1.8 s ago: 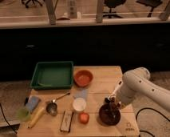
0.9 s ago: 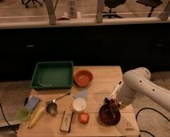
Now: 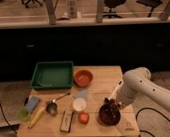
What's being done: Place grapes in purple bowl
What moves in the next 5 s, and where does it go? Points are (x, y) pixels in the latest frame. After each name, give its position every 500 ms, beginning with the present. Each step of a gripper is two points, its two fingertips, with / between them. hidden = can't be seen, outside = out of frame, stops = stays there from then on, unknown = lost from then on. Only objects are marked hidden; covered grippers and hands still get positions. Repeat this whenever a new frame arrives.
robot's right gripper: (120, 111)/(115, 107) (120, 112)/(115, 108) (120, 111)/(116, 108) (120, 111)/(116, 108) (118, 111)/(117, 110) (118, 111)/(117, 110) (118, 112)/(115, 109) (123, 115)/(109, 105) (126, 117)/(107, 104) stops

